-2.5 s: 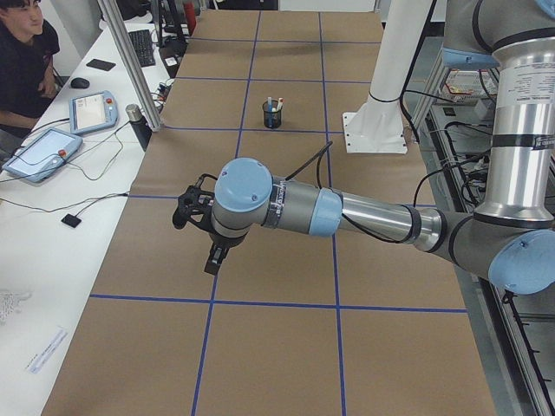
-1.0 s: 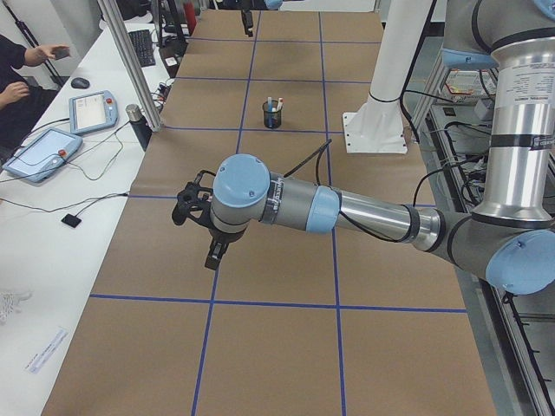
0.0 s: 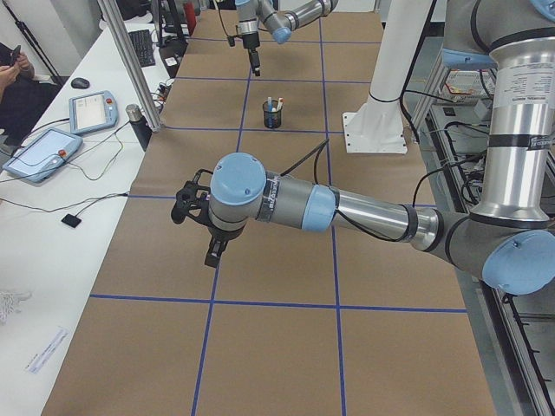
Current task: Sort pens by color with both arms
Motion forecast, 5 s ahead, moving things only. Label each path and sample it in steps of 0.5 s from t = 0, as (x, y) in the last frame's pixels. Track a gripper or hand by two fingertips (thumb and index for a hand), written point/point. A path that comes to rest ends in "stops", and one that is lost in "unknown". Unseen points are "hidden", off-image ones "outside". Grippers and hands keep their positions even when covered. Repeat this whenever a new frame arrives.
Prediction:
hand on the right: (17, 59)/(21, 53) (16, 58)/(19, 52) (15, 57)/(17, 51) (14, 56)/(16, 50) (13, 56)/(16, 50) (13, 56)/(15, 50) (13, 56)/(15, 49) (13, 55)/(15, 48) (11, 56)/(13, 49) (6, 61)/(9, 55) (6, 63)/(10, 55)
robot's right gripper: (258, 76)/(255, 73) (255, 89)/(255, 86) (263, 98)/(263, 95) (270, 100)/(270, 97) (272, 102)/(272, 100) stops

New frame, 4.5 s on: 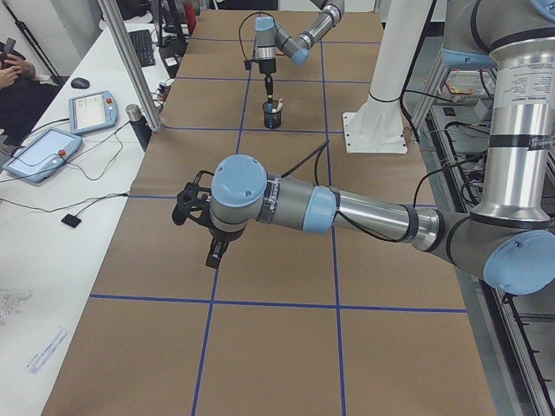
blue marker: (271, 112) (271, 112) (271, 112) (270, 111) (270, 111) (270, 111) (269, 110) (269, 109) (268, 102) (264, 91) (256, 79)
robot's right gripper: (270, 104)/(270, 103) (270, 104)/(270, 102) (269, 103)/(269, 101) (269, 102)/(268, 100) (269, 103)/(268, 101) (269, 103)/(268, 102) (269, 103)/(269, 102) (268, 102)/(268, 101) (266, 95)/(266, 94) (267, 78)/(267, 78) (260, 64)/(260, 64)

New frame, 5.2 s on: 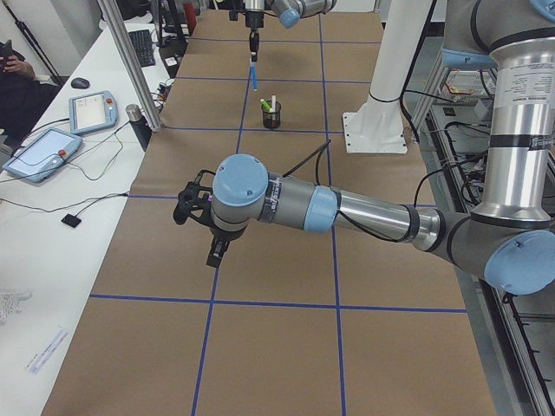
blue marker: (253, 75) (240, 82) (234, 89) (233, 95) (235, 101) (240, 108) (245, 114) hidden hidden hidden (248, 120)
robot's left gripper: (215, 258)/(228, 226) (215, 258)/(228, 226) (215, 258)/(228, 226) (215, 258)/(228, 225) (215, 258)/(229, 225) (216, 258)/(229, 226) (215, 259)/(229, 226) (215, 256)/(228, 224) (210, 214)/(216, 182) (228, 158)/(227, 130) (229, 125)/(226, 101)
robot's right gripper: (255, 63)/(255, 63) (241, 68)/(242, 67) (236, 82)/(237, 81) (238, 89)/(239, 88) (233, 89)/(234, 87) (234, 92)/(235, 90) (235, 93)/(236, 89) (241, 95)/(243, 89) (246, 66)/(248, 62) (245, 52)/(248, 48) (244, 51)/(246, 46)

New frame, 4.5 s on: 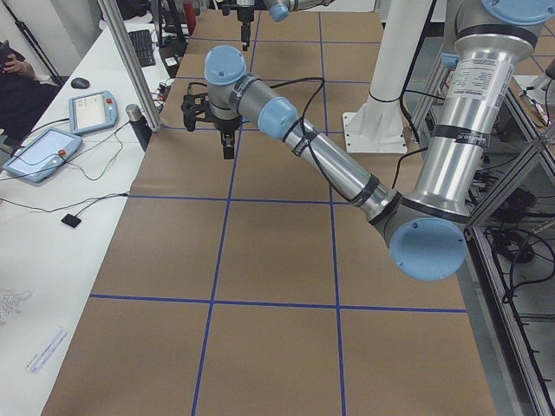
robot's left gripper: (228, 157)/(227, 130) (229, 124)/(226, 101) (244, 102)/(238, 82) (253, 87)/(246, 68) (254, 75)/(246, 60) (264, 79)/(252, 67) (271, 87)/(256, 80) (273, 95)/(259, 89) (274, 96)/(260, 90) (275, 96)/(263, 91) (278, 99)/(267, 95)

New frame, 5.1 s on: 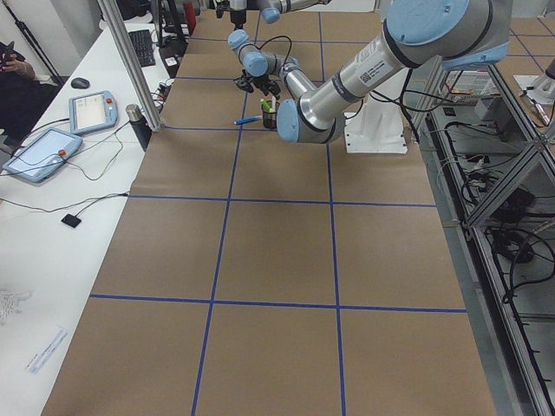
white marker with red cap: (273, 111) (273, 111) (274, 111) (275, 110) (277, 105) (274, 98) (269, 90) (265, 82) (254, 90) (243, 99) (234, 107)
robot's left gripper: (278, 99)/(267, 95) (282, 100)/(273, 97) (282, 100)/(275, 98) (280, 99)/(277, 98) (283, 94)/(280, 93) (288, 82)/(285, 81) (286, 75)/(284, 74) (273, 68)/(271, 66) (253, 75)/(251, 72) (243, 90)/(241, 88) (245, 101)/(244, 98)

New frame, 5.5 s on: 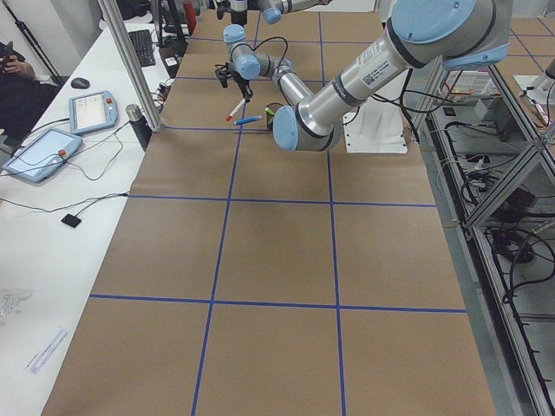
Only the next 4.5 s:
white marker with red cap: (236, 109) (243, 114) (250, 119) (256, 123) hidden hidden hidden (256, 123) stops
robot's left gripper: (247, 102)/(246, 100) (249, 103)/(247, 99) (246, 102)/(242, 93) (238, 109)/(237, 97) (230, 128)/(232, 115) (220, 145)/(226, 131) (208, 160)/(217, 144) (207, 174)/(217, 158) (210, 182)/(220, 167) (212, 186)/(222, 170)
robot's right gripper: (239, 53)/(241, 46) (239, 53)/(241, 46) (235, 54)/(238, 48) (233, 67)/(241, 62) (238, 75)/(250, 69) (249, 82)/(263, 74) (259, 91)/(273, 80) (260, 101)/(274, 88) (257, 105)/(271, 93) (255, 112)/(268, 101)

